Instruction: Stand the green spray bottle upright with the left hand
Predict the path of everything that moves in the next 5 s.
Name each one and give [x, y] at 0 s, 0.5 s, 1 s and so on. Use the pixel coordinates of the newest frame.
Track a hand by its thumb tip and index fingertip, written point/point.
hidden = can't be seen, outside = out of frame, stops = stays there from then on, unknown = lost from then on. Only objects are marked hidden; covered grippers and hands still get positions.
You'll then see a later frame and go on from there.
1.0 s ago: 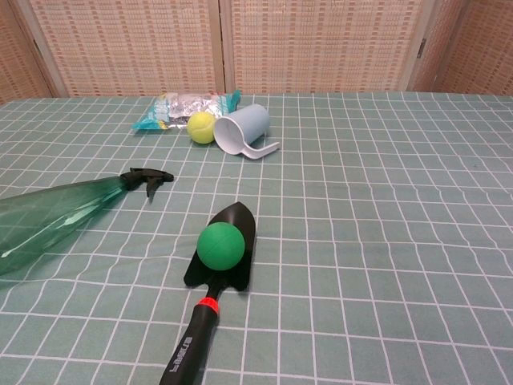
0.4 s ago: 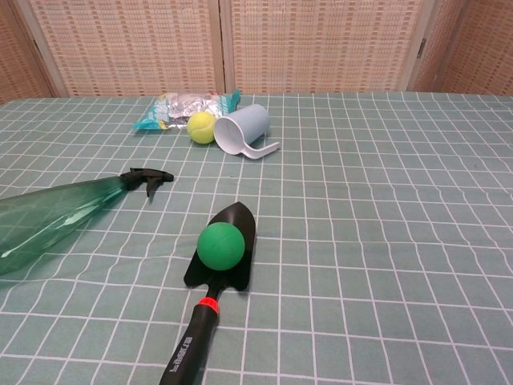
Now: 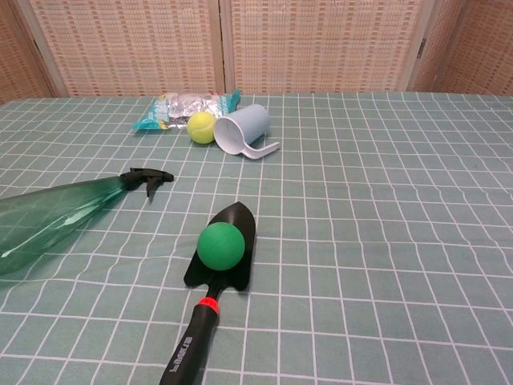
left robot hand: outside outside [54, 103]/[52, 69] [84, 150]/[53, 140] [95, 176]/[65, 160] [97, 189]/[71, 168] [96, 203]/[78, 175] [102, 198]/[90, 171] [107, 201]/[99, 174] [103, 206]/[98, 179] [95, 201]/[92, 171]

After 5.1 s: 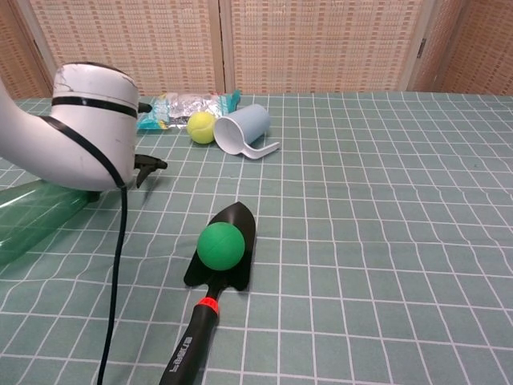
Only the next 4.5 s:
green spray bottle: [50, 209] [41, 139] [45, 86] [91, 82] [108, 88] [113, 115] stops
left robot hand: [94, 199]/[91, 169] [76, 121]/[62, 85] [66, 49]/[42, 8] [90, 31]/[56, 5] [101, 50]/[66, 20] [109, 89]/[76, 52] [112, 94]/[78, 48] [95, 97]/[63, 46] [28, 114]/[0, 68] outside

